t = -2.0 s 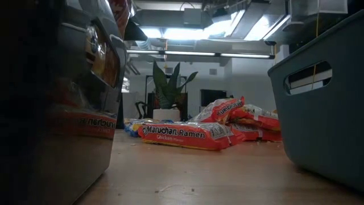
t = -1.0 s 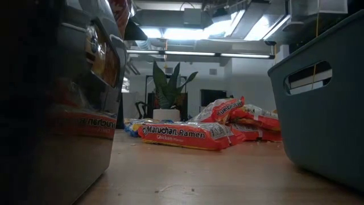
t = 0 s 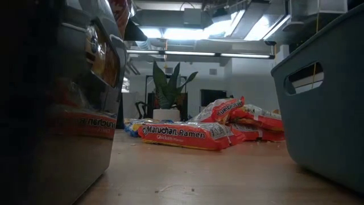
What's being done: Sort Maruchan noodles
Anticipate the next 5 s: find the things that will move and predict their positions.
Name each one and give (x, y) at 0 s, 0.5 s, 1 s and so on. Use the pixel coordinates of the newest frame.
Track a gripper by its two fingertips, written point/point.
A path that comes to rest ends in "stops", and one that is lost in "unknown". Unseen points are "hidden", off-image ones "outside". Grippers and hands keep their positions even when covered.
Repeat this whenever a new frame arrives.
gray plastic basket: (326, 104) (339, 108) stops
robot's left gripper: (147, 44)/(147, 44) (147, 44)/(147, 44) (148, 44)/(148, 44) (147, 44)/(147, 44) (150, 41)/(150, 41) (172, 78)/(172, 78) (188, 98)/(188, 98) (187, 127)/(187, 127) (186, 131)/(186, 131) (184, 133)/(184, 133) (184, 133)/(184, 133)
robot's right gripper: outside outside outside outside outside (239, 1)/(233, 3) (233, 64)/(230, 66) (226, 81)/(218, 79) (225, 97)/(207, 87) (226, 119)/(204, 106) (225, 126)/(205, 113)

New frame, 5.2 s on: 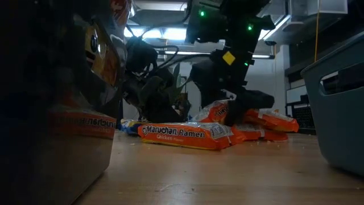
orange Maruchan ramen packet: (218, 114) (213, 109) (216, 83) (231, 61) (230, 71) (230, 80) (231, 85) (233, 87) (242, 87) (262, 89) (263, 98)
orange Maruchan ramen packet: (266, 120) (272, 119) stops
robot's left gripper: (184, 134)/(184, 134) (182, 128)/(182, 128) (172, 77)/(172, 77) (166, 44)/(166, 44) (164, 48)/(164, 48) (164, 47)/(164, 47) stops
robot's right gripper: (224, 130)/(206, 118) (215, 120)/(208, 115) (216, 87)/(211, 86) (239, 61)/(238, 61) (236, 71)/(239, 73) (224, 80)/(229, 83) (220, 81)/(225, 85) (230, 83)/(235, 88) (238, 86)/(244, 88) (259, 90)/(265, 92) (259, 98)/(265, 99)

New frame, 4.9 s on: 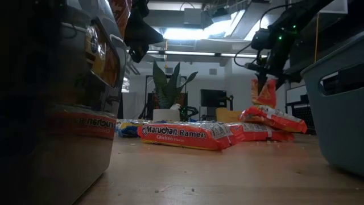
orange Maruchan ramen packet: (263, 96) (262, 103) (255, 109) (249, 114) stops
robot's left gripper: (162, 44)/(162, 44) (162, 46)/(162, 46) (162, 46)/(162, 46) (161, 49)/(161, 49) (161, 49)/(161, 49) (161, 50)/(161, 50) (161, 50)/(161, 50) (161, 52)/(161, 52) stops
robot's right gripper: (259, 96)/(266, 98) (258, 104)/(265, 106) (257, 104)/(269, 107) (242, 94)/(250, 98) (249, 98)/(257, 99) (246, 105)/(252, 104) (246, 110)/(252, 107) (249, 113)/(255, 108) (255, 112)/(255, 111) (245, 96)/(245, 96) (256, 107)/(256, 107)

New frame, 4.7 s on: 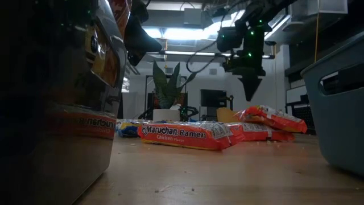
orange Maruchan ramen packet: (273, 119) (273, 119) (273, 119) (273, 119) (273, 119) (273, 119) (273, 119) (273, 119) (272, 119) (269, 116) (265, 108)
robot's left gripper: (161, 54)/(161, 54) (161, 54)/(161, 54) (161, 54)/(161, 54) (159, 58)/(159, 58) (159, 58)/(159, 58) (158, 59)/(158, 59) (163, 44)/(163, 44) (188, 32)/(188, 31) (217, 37)/(216, 31) (207, 29)/(204, 22) (204, 35)/(202, 29)
robot's right gripper: (248, 102)/(248, 102) (254, 106)/(254, 106) (255, 112)/(255, 112) (264, 109)/(264, 109) (252, 112)/(252, 112) (245, 103)/(245, 103) (266, 62)/(266, 62) (279, 94)/(293, 101) (264, 95)/(268, 97) (277, 127)/(278, 121) (275, 132)/(277, 126)

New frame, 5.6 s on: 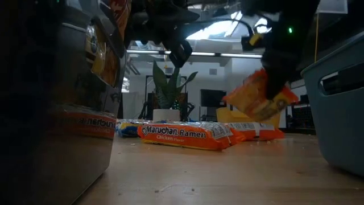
orange Maruchan ramen packet: (260, 97) (251, 86) (247, 85) (249, 97) (249, 101) (249, 105) (250, 108) (249, 108) (248, 108) (249, 108) (251, 111)
robot's left gripper: (200, 31)/(197, 23) outside outside outside (186, 0)/outside (187, 1)/outside (187, 1)/outside (187, 13)/(184, 6) stops
robot's right gripper: (268, 99)/(268, 99) (265, 67)/(265, 67) (248, 81)/(249, 81) (245, 88)/(246, 89) (250, 96)/(252, 99) (253, 101)/(258, 105) (256, 102)/(258, 103) (248, 93)/(248, 93) (249, 100)/(250, 101) (256, 103)/(261, 106) (260, 92)/(265, 93)

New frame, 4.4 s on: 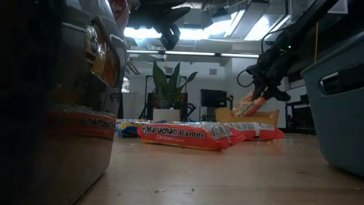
orange Maruchan ramen packet: (248, 108) (250, 111) (251, 113) (252, 114) (252, 113) (252, 110) (254, 115) stops
robot's left gripper: (188, 14)/(185, 7) (188, 14)/(185, 7) (188, 14)/(185, 7) (188, 16)/(184, 9) (187, 16)/(184, 9) (187, 16)/(184, 9) (185, 22)/(182, 15) (184, 20)/(181, 12) (184, 20)/(181, 12) (184, 22)/(181, 15) (194, 55)/(192, 50)
robot's right gripper: (253, 102)/(256, 105) (262, 93)/(267, 95) (251, 104)/(256, 106) (249, 108)/(253, 109) (240, 103)/(244, 103) (238, 113)/(243, 114) (233, 98)/(238, 98) (244, 100)/(249, 99) (246, 111)/(251, 111) (244, 109)/(248, 109) (248, 79)/(252, 81)

